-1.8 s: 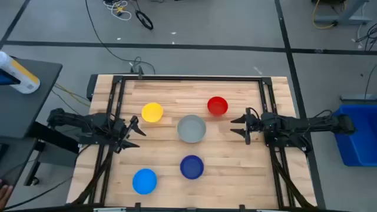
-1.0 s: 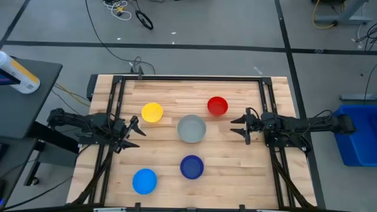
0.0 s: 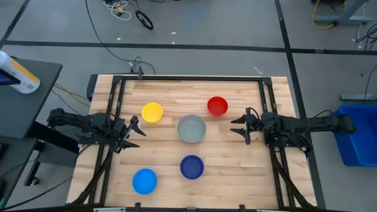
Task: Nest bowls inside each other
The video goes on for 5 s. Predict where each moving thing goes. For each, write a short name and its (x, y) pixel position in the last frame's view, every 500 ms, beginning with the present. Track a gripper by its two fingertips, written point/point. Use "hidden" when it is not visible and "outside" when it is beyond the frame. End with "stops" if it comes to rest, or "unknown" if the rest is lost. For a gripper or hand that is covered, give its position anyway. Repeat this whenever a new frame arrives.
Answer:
robot's left gripper: (146, 136)/(140, 146) (146, 136)/(140, 146) (145, 135)/(140, 146) (148, 120)/(147, 131) (149, 114)/(151, 125) stops
robot's right gripper: (230, 129)/(231, 122) (230, 129)/(230, 122) (230, 119)/(231, 115) (231, 123)/(230, 118) (225, 114)/(228, 108) (207, 121)/(211, 112) (213, 115)/(216, 108) (214, 118)/(216, 111) (215, 118)/(218, 113) (215, 118)/(218, 113) (215, 115)/(215, 115)

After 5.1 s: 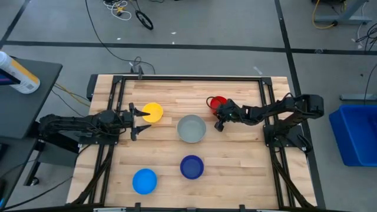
red bowl: (220, 106) (211, 111) (203, 116) (195, 122) (190, 126) (191, 127) stops
robot's right gripper: (214, 114)/(214, 114) (203, 115)/(203, 115) (196, 124)/(196, 124) (191, 131)/(191, 131) (189, 136)/(189, 136) (190, 137)/(190, 137) (190, 137)/(190, 134) (188, 140)/(189, 134) (191, 159)/(192, 152) (196, 162)/(197, 154) (197, 159)/(199, 152)

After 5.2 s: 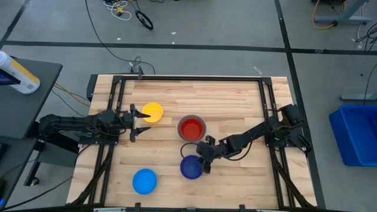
dark blue bowl: (191, 167) (192, 165) (186, 155) (184, 137) (189, 126) (191, 124) stops
robot's right gripper: (197, 160)/(198, 153) (195, 158)/(195, 158) (188, 146)/(188, 146) (185, 124)/(185, 124) (194, 114)/(194, 114) (197, 112)/(197, 112) (197, 116)/(197, 116) (197, 117)/(197, 116) (195, 114)/(198, 109) (184, 115)/(187, 108) (184, 127)/(185, 119)

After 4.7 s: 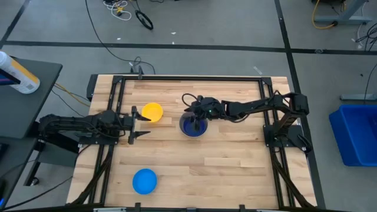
yellow bowl: (152, 112) (152, 112) (152, 112) (152, 112) (152, 112) (152, 112) (152, 112) (152, 112) (155, 109) (158, 107) (160, 107)
robot's left gripper: (151, 121)/(150, 132) (151, 123)/(148, 134) (151, 122)/(148, 132) (151, 115)/(153, 124) (153, 117)/(155, 125) (156, 117)/(159, 126) (157, 116)/(159, 123) (157, 116)/(158, 120) (159, 116)/(159, 116) (164, 115)/(164, 115) (164, 115)/(164, 115)
robot's right gripper: (183, 119)/(185, 111) (186, 127)/(188, 120) (188, 128)/(190, 120) (193, 126)/(195, 117) (214, 127)/(217, 117) (219, 129)/(222, 121) (220, 131)/(223, 122) (221, 131)/(224, 122) (221, 130)/(224, 123) (229, 131)/(233, 124) (233, 143)/(232, 135)

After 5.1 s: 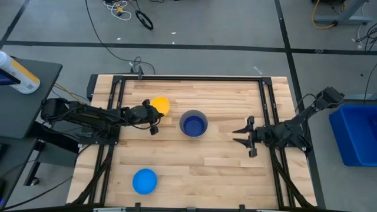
yellow bowl: (160, 107) (160, 107) (160, 107) (161, 107) (162, 107) (166, 108) (175, 111) (188, 117) (192, 121) stops
robot's left gripper: (164, 115)/(164, 115) (165, 115)/(165, 115) (165, 115)/(165, 115) (165, 116)/(165, 116) (165, 116)/(165, 116) (169, 117)/(169, 117) (174, 120)/(174, 120) (188, 125)/(188, 125) (191, 129)/(191, 129) stops
robot's right gripper: (233, 139)/(233, 132) (229, 125)/(230, 120) (231, 117)/(232, 112) (233, 113)/(234, 109) (232, 119)/(233, 114) (233, 114)/(234, 109) stops

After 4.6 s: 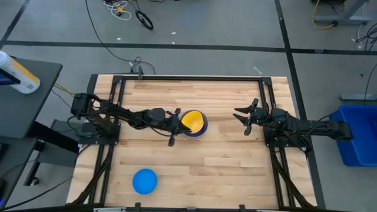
robot's left gripper: (191, 131)/(191, 131) (192, 131)/(192, 131) (193, 131)/(193, 131) (192, 131)/(192, 132) (195, 127)/(194, 134) (195, 122)/(195, 130) (197, 125)/(198, 131) (191, 127)/(191, 135) (165, 147)/(165, 155) (151, 164)/(151, 172) (147, 167)/(148, 175)

